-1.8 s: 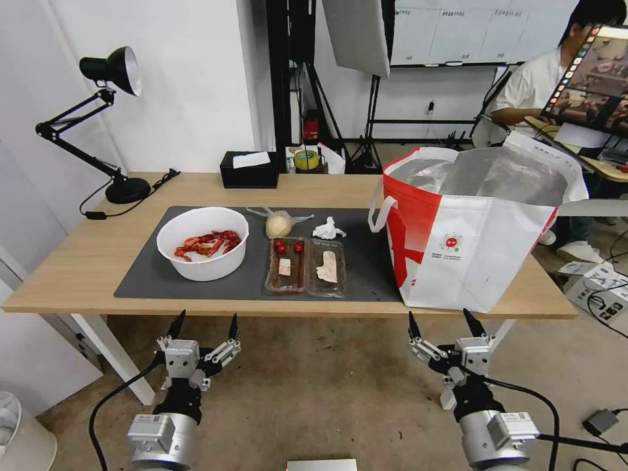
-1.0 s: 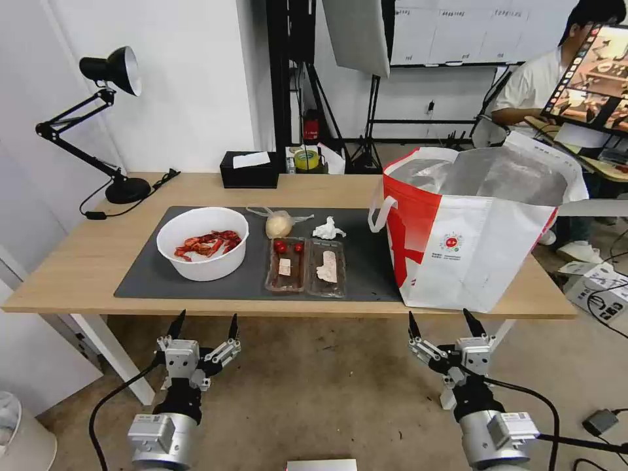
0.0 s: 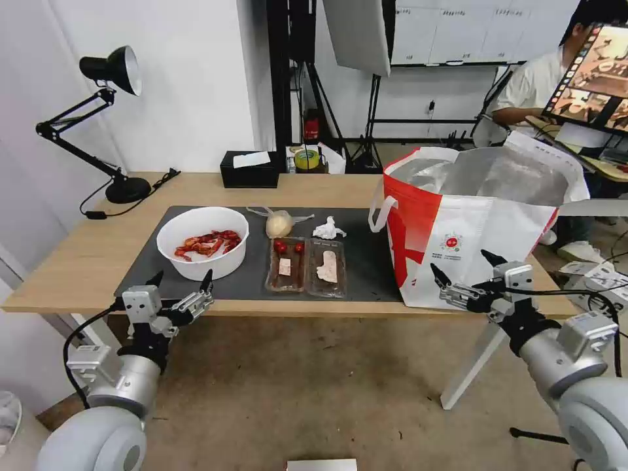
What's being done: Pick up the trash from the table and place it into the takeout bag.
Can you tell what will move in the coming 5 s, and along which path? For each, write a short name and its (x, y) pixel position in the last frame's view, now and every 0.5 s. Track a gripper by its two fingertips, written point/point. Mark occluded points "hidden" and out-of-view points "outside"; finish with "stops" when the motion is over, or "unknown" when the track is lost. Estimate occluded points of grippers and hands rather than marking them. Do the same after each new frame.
robot's left gripper: (160, 274)/(211, 271) (161, 277)/(212, 274) (162, 284)/(213, 282) (170, 295)/(218, 292) (176, 305)/(222, 302) (175, 305)/(222, 303) (173, 303)/(220, 301) (168, 305)/(215, 303) (167, 305)/(214, 302) stops
robot's right gripper: (485, 254)/(433, 267) (455, 277)/(411, 281) (452, 277)/(409, 281) (447, 286)/(404, 291) (440, 294)/(398, 299) (418, 301)/(379, 305) (364, 297)/(338, 283) (342, 308)/(322, 283) (324, 298)/(305, 271) (317, 301)/(298, 273) (314, 302)/(295, 273)

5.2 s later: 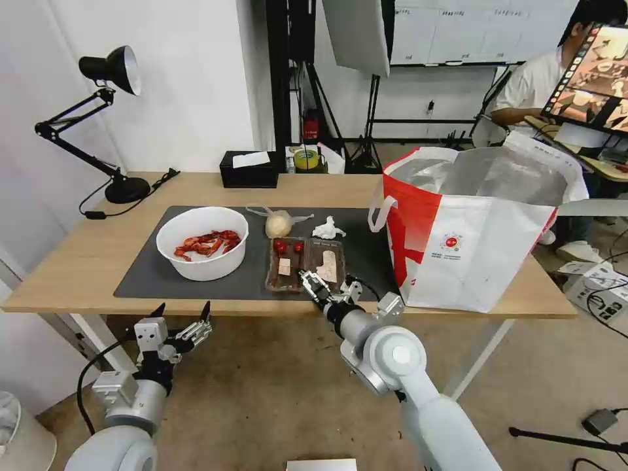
robot's right gripper: (314, 301)/(295, 272) (311, 300)/(293, 271) (311, 300)/(294, 270) (309, 296)/(292, 267) (309, 298)/(293, 267) (310, 297)/(293, 266) (314, 300)/(298, 268) (315, 299)/(299, 266) (315, 297)/(300, 264) (313, 292)/(297, 260) (314, 287)/(293, 259)

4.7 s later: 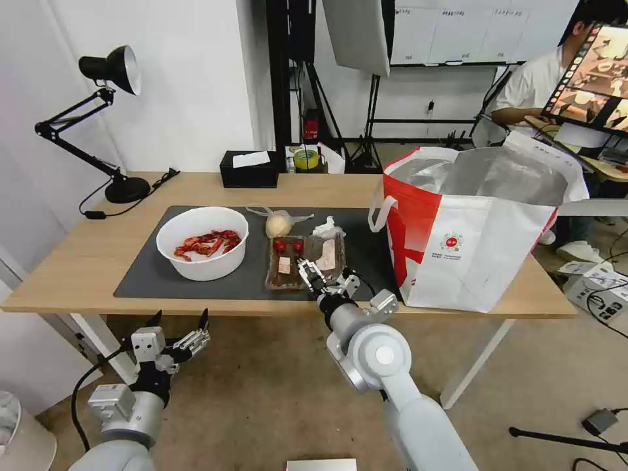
clear plastic clamshell food box: (305, 262) (306, 261) (307, 259) (304, 257) (297, 255) (294, 257) (291, 259) stops
robot's right gripper: (312, 290)/(295, 259) (317, 287)/(294, 260) (324, 283)/(297, 261) (325, 274)/(297, 252) (319, 260)/(292, 238) (295, 263)/(271, 238) (287, 266)/(261, 241) (311, 219)/(274, 216) (306, 205)/(274, 213) (289, 217)/(280, 220) (291, 231)/(290, 231)

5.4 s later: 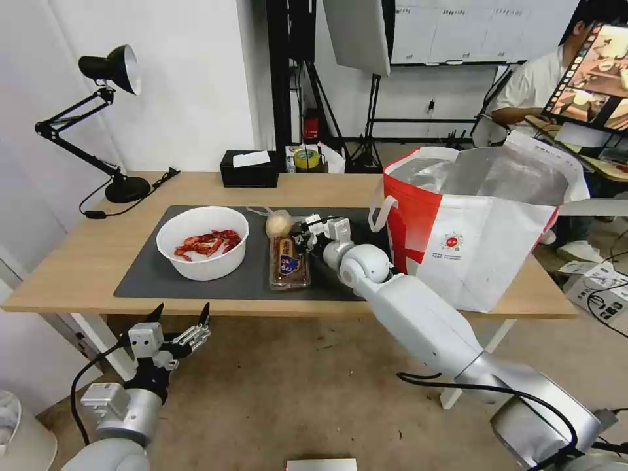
robot's left gripper: (161, 307)/(209, 305) (166, 301)/(213, 297) (186, 294)/(228, 292) (194, 296)/(234, 293) (212, 289)/(248, 286) (235, 280)/(265, 276) (254, 278)/(279, 269) (262, 270)/(281, 254) (266, 278)/(287, 262) stops

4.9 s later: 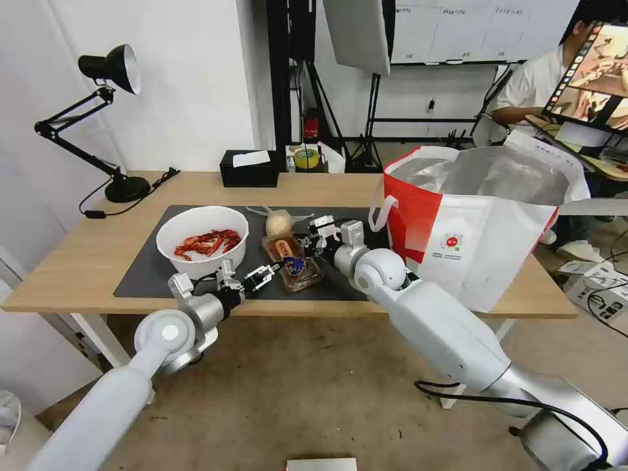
clear plastic clamshell food box: (292, 263) (292, 263) (292, 263) (292, 263) (292, 262) (292, 262) (294, 260) (298, 259) (300, 256) (299, 248) (298, 241)
robot's left gripper: (263, 278)/(285, 262) (266, 275)/(288, 258) (268, 276)/(290, 260) (270, 275)/(293, 259) (273, 276)/(296, 260) (278, 274)/(298, 261) (285, 269)/(293, 264) (290, 266)/(290, 266) (290, 264)/(290, 264) (290, 261)/(290, 261) (290, 250)/(290, 250)
robot's right gripper: (296, 236)/(296, 236) (296, 237)/(296, 237) (296, 239)/(296, 239) (296, 238)/(296, 238) (298, 238)/(298, 238) (299, 238)/(299, 238) (300, 238)/(300, 238) (301, 236)/(301, 236) (310, 232)/(310, 232) (344, 247)/(343, 247) (365, 261)/(365, 261)

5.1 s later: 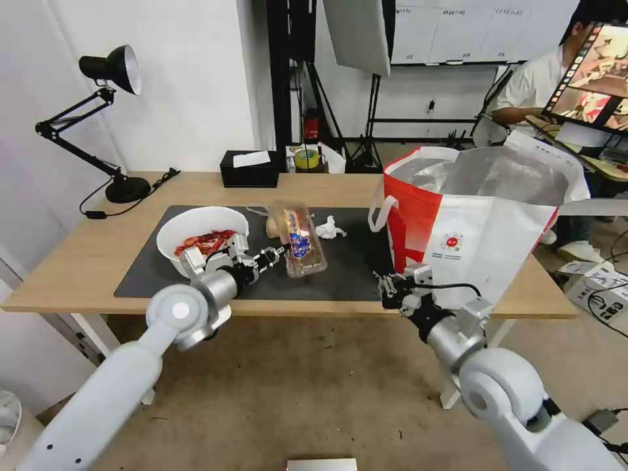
clear plastic clamshell food box: (298, 239) (303, 191) (351, 123) (438, 88) (461, 137) (468, 160) (465, 167) hidden hidden hidden hidden
robot's left gripper: (289, 243)/(290, 243) (289, 200)/(289, 200) (337, 132)/(337, 132) (439, 103)/(439, 102) (462, 148)/(462, 148) (456, 168)/(456, 168) (452, 173)/(457, 172) (437, 166)/(469, 159) (393, 140)/(439, 137) (290, 167)/(329, 176) (220, 205)/(259, 216)
robot's right gripper: (370, 265)/(370, 265) (381, 274)/(381, 274) (382, 277)/(382, 277) (376, 289)/(376, 289) (371, 296)/(371, 296) (377, 296)/(372, 297) (391, 294)/(366, 300) (402, 293)/(360, 304) (430, 286)/(384, 298) (436, 273)/(387, 288) (427, 273)/(378, 290)

